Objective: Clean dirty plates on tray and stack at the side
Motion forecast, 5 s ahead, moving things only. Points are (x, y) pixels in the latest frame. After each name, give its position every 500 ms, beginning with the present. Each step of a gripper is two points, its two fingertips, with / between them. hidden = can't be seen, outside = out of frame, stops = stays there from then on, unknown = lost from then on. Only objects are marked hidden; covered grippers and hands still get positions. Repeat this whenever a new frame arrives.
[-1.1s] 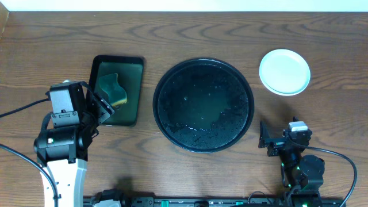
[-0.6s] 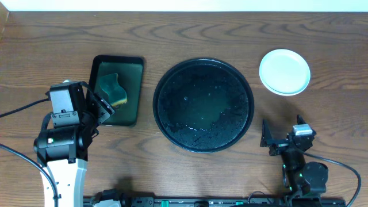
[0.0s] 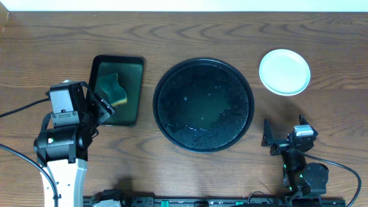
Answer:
robot's left gripper: (83, 116)/(103, 100) (83, 115)/(103, 101) (86, 119)/(107, 105) (107, 128)/(130, 126) (107, 124)/(130, 125) (105, 117)/(129, 118) (94, 120)/(117, 115) (95, 120)/(119, 117) stops

